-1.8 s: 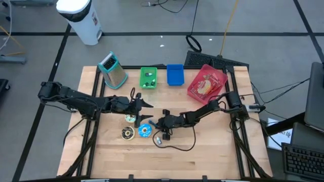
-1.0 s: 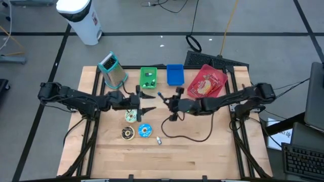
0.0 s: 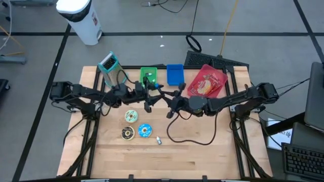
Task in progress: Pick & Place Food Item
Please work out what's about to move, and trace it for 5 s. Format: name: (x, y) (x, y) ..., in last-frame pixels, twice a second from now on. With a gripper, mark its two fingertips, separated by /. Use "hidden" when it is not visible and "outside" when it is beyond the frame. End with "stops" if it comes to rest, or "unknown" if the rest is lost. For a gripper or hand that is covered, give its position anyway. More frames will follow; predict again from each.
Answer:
small dark tube with blue cap: (158, 88) (158, 85) (157, 81) (156, 78) hidden hidden hidden (146, 77) stops
robot's left gripper: (164, 86)/(165, 95) (164, 86)/(164, 90) (163, 86)/(163, 88) (157, 72)/(159, 74) (153, 68)/(154, 69) (151, 72)/(154, 74) (156, 77)/(159, 81) (157, 81)/(159, 87) stops
robot's right gripper: (161, 94)/(162, 92) (161, 95)/(162, 93) (161, 96)/(162, 92) (164, 101)/(166, 95) (166, 101)/(168, 97) (168, 103)/(170, 98) (165, 120)/(166, 115) (161, 141)/(160, 133) (158, 143)/(158, 134) (158, 142)/(159, 135) (160, 138)/(160, 135)

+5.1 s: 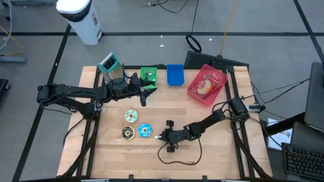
small white bottle: (158, 137) (167, 119) (176, 100) (179, 91) (178, 92) (176, 92) (177, 92) (178, 93) (174, 83) hidden hidden
robot's left gripper: (155, 82)/(157, 88) (156, 94)/(157, 100) (165, 92)/(166, 98) (169, 85)/(170, 91) (179, 90)/(179, 97) (179, 90)/(179, 95) (180, 90)/(179, 95) (180, 92)/(180, 96) (178, 88)/(178, 90) (157, 71)/(159, 72) (148, 77)/(149, 78)
robot's right gripper: (159, 138)/(159, 136) (165, 127)/(165, 125) (177, 100)/(178, 99) (179, 91)/(180, 90) (178, 93)/(179, 91) (177, 91)/(178, 89) (178, 92)/(178, 90) (178, 94)/(179, 93) stops

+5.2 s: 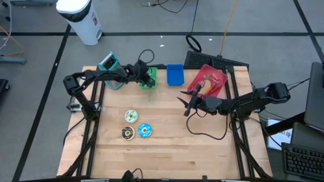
mint green donut: (131, 116) (131, 116) (131, 116) (131, 116) (131, 116) (137, 114) (144, 110) (151, 107) (159, 110) (164, 112) (164, 113)
robot's left gripper: (148, 77)/(150, 79) (144, 74)/(150, 78) (145, 68)/(149, 74) (120, 96)/(126, 101) (127, 109)/(132, 112) (126, 112)/(132, 115) (134, 111)/(134, 111) (151, 104)/(152, 104) (163, 108)/(163, 109) (164, 109)/(164, 110) (163, 106)/(165, 113)
robot's right gripper: (177, 97)/(180, 92) (177, 98)/(179, 93) (167, 114)/(168, 108) (164, 120)/(164, 113) (165, 123)/(165, 116) (165, 122)/(165, 115) (164, 121)/(165, 114) (164, 116)/(165, 109) (163, 115)/(165, 107) (163, 115)/(164, 112) (164, 114)/(164, 114)

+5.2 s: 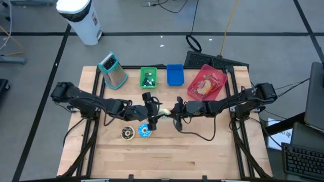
mint green donut: (164, 114) (168, 94) (177, 68) stops
robot's left gripper: (163, 104)/(165, 113) (160, 99)/(159, 110) (144, 79)/(147, 89) (141, 76)/(145, 85) (142, 77)/(145, 86) (142, 78)/(145, 87) (142, 79)/(145, 87) (142, 80)/(145, 88) (132, 115)/(133, 122) (125, 123)/(128, 130) (125, 125)/(128, 132)
robot's right gripper: (165, 114)/(165, 114) (167, 96)/(168, 95) (177, 70)/(177, 70) (175, 70)/(176, 70) (176, 71)/(177, 70) (176, 72)/(178, 70) (176, 70)/(179, 67) (177, 66)/(181, 63) (173, 92)/(174, 86) (171, 97)/(173, 91) (171, 97)/(173, 91)

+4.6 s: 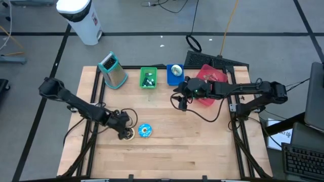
chocolate donut: (128, 133) (128, 133) (136, 120) (145, 108) (153, 96) (154, 95) (156, 95) (156, 95) (161, 87) (166, 80) (170, 74)
robot's left gripper: (125, 124)/(128, 131) (125, 126)/(128, 131) (136, 117)/(136, 118) (147, 95)/(147, 96) (152, 93)/(152, 93) (152, 92)/(152, 93) (153, 94)/(153, 94) (153, 93)/(153, 94) (151, 90)/(153, 95) (145, 86)/(147, 96) (142, 86)/(146, 94)
robot's right gripper: (171, 97)/(173, 91) (171, 97)/(173, 91) (170, 98)/(172, 93) (168, 95)/(169, 90) (159, 99)/(161, 91) (158, 99)/(160, 91) (158, 98)/(160, 92) (159, 97)/(159, 94) (159, 99)/(159, 98) (164, 89)/(164, 89) (176, 73)/(176, 73)

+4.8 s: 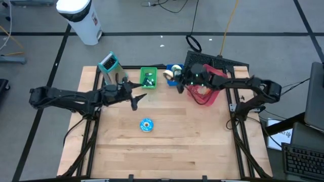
chocolate donut: (169, 75) (172, 73) stops
blue donut: (146, 125) (146, 125) (146, 125) (146, 125) (146, 125) (146, 125) (146, 125) (146, 125) (146, 125) (150, 117) (153, 109)
robot's left gripper: (143, 85)/(147, 94) (142, 86)/(146, 94) (142, 86)/(146, 94) (142, 86)/(146, 94) (142, 86)/(146, 94) (142, 86)/(146, 94) (142, 86)/(146, 94) (142, 115)/(142, 123) (144, 117)/(146, 124) (146, 120)/(147, 124) (153, 101)/(154, 103)
robot's right gripper: (172, 78)/(172, 78) (176, 74)/(176, 74) (176, 73)/(176, 73) (176, 75)/(178, 73) (175, 74)/(178, 71) (176, 72)/(179, 69) (176, 71)/(179, 68) (169, 77)/(172, 73) (167, 82)/(169, 77) (166, 85)/(168, 80) (170, 99)/(172, 95)

